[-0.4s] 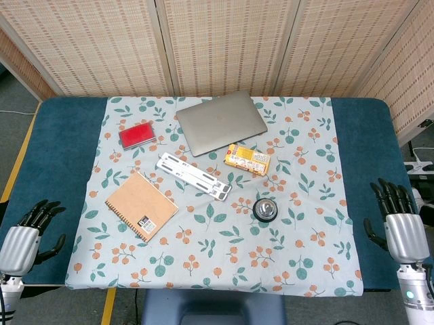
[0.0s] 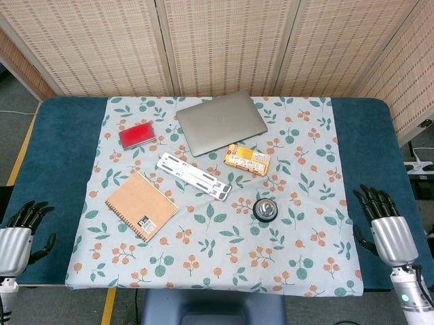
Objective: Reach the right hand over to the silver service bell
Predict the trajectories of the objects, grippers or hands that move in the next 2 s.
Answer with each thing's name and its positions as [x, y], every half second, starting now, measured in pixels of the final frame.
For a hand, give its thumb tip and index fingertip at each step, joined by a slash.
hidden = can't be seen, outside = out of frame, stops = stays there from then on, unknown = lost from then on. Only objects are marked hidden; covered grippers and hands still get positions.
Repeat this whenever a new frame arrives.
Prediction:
right robot hand: [355, 225]/[353, 190] [314, 219]/[298, 193] [266, 209]/[247, 188] [255, 208]/[237, 192] [256, 207]/[239, 192]

